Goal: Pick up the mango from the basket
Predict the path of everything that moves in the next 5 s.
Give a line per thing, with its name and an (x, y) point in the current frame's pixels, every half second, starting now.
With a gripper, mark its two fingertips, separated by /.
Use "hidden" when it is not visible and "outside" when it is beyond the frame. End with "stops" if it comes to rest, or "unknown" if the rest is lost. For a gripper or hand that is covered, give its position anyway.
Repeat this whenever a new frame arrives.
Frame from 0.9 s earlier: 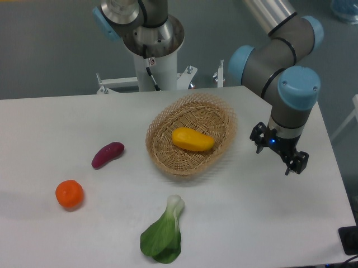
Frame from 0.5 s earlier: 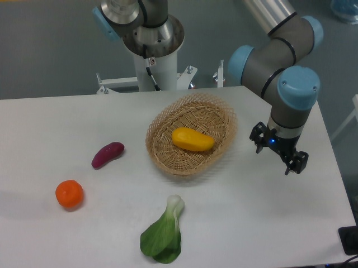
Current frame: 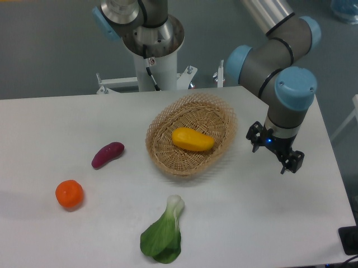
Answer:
yellow mango: (192, 140) (192, 140) (192, 140) (192, 140) (192, 140) (192, 140) (192, 140) (194, 139) (198, 139) (207, 140) (228, 143)
gripper: (283, 170)/(257, 150) (263, 169)/(238, 148) (240, 165)/(218, 143) (213, 165)/(195, 142) (197, 153)/(184, 129) (193, 150)/(181, 125) (188, 149)/(177, 124) (189, 150)/(180, 130) (188, 146)/(184, 137) (194, 150)/(189, 142) (218, 155)/(209, 147)

